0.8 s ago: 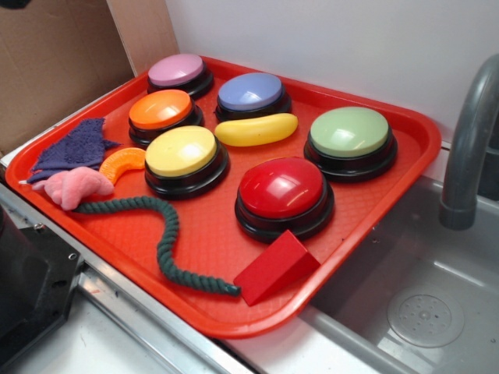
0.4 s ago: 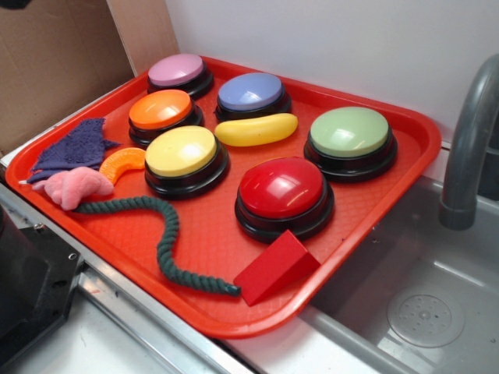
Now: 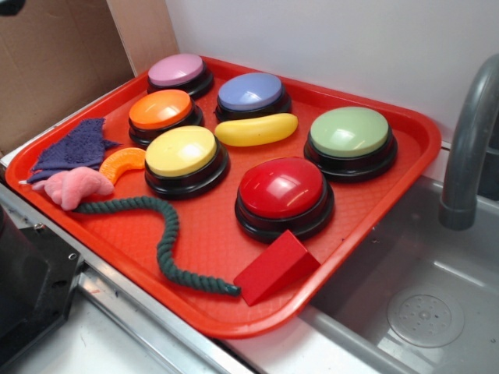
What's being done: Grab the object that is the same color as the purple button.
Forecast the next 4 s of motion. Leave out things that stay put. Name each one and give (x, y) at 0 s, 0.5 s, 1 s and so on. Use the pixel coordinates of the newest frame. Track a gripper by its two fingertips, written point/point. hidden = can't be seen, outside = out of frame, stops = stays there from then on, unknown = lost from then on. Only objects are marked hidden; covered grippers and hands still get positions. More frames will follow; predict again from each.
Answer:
dark purple cloth: (73, 150) (73, 150) (73, 150) (73, 150) (70, 155) (67, 157) (64, 157) (58, 152) (53, 147)
robot's right gripper: outside/(14, 16) outside/(20, 39) outside/(37, 78) (11, 135)/(62, 122) (54, 158)/(102, 148) (67, 174)/(108, 166) (68, 173)/(102, 167) (61, 167)/(90, 163) (75, 127)/(96, 127)

